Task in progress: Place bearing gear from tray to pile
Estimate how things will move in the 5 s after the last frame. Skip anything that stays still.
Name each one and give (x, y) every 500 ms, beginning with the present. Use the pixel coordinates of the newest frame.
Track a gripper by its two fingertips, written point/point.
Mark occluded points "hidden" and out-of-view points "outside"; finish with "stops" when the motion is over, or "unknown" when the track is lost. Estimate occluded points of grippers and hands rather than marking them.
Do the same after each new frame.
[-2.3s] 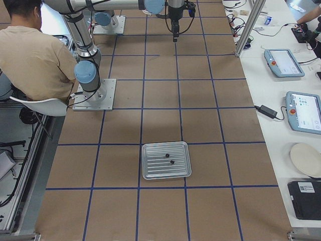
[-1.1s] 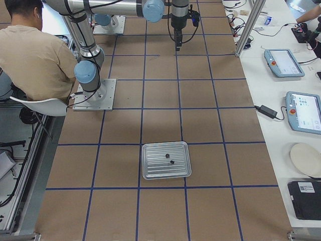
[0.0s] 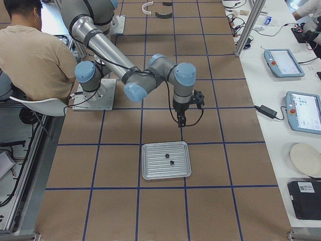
small black bearing gear: (172, 162) (172, 162) hidden hidden hidden hidden hidden (187, 117) (184, 86) (180, 54) (169, 44)
robot's right gripper: (177, 119)/(180, 134) (173, 146)/(176, 161) (173, 153)/(173, 169) (174, 156)/(172, 169) (173, 158)/(172, 168) (173, 161)/(172, 166) (176, 156)/(176, 159) (187, 113)/(187, 115) (188, 69)/(188, 70) (173, 46)/(174, 47) (167, 44)/(168, 45)

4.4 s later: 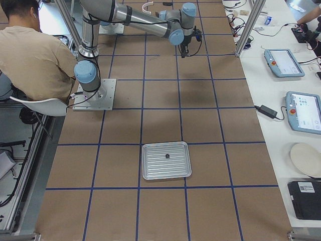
small black bearing gear: (183, 57) (170, 45) (169, 46) (169, 48) (169, 49) (169, 49) (169, 49) (169, 49) (170, 47) (172, 43) (179, 23)
robot's left gripper: outside outside outside outside (171, 12)/(172, 18) (169, 30)/(171, 37) (167, 39)/(170, 46) (167, 42)/(169, 48) (168, 45)/(168, 47) (172, 41)/(172, 42) (179, 21)/(179, 22)
robot's right gripper: (176, 49)/(177, 50) (168, 44)/(168, 45) (169, 41)/(171, 45) (184, 47)/(188, 55) (190, 76)/(195, 87) (180, 116)/(186, 130) (171, 143)/(177, 157) (169, 149)/(175, 162) (166, 150)/(170, 162) (165, 154)/(168, 161) (167, 155)/(168, 158)

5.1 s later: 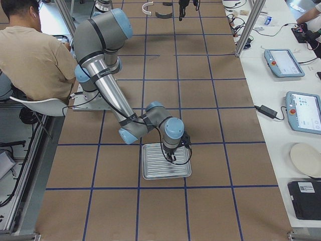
small black bearing gear: hidden hidden hidden (180, 58) (173, 53) (168, 47) stops
robot's left gripper: (180, 18)/(180, 19) (177, 4)/(177, 5) outside/(170, 0) (165, 3)/(165, 3) (163, 6)/(163, 7) (162, 7)/(162, 8) (165, 1)/(165, 6) outside/(174, 4) (175, 12)/(176, 19) (173, 28)/(175, 35) (170, 38)/(171, 45)
robot's right gripper: (167, 154)/(169, 158) (179, 131)/(180, 135) (187, 91)/(187, 94) (179, 57)/(180, 59) (168, 46)/(168, 48) (167, 45)/(168, 48) (177, 39)/(179, 47) (187, 40)/(189, 50) (183, 29)/(185, 39) (177, 32)/(180, 42) (176, 34)/(180, 44)

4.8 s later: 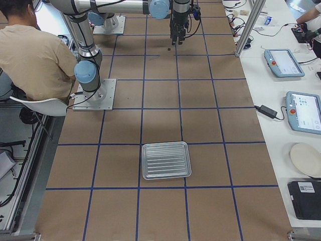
robot's left gripper: (171, 36)/(173, 42) (169, 41)/(170, 47) (169, 43)/(170, 48) (169, 45)/(170, 48) (172, 43)/(173, 45) (180, 25)/(180, 26) (179, 3)/(179, 5) outside (167, 0)/(166, 1) (164, 4)/(164, 5) (163, 4)/(162, 5)

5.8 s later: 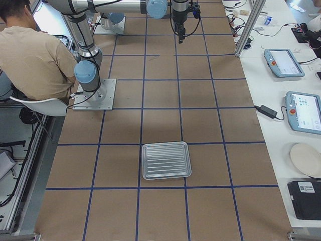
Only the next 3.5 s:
robot's left gripper: (165, 0)/(164, 4) outside outside outside outside outside stops

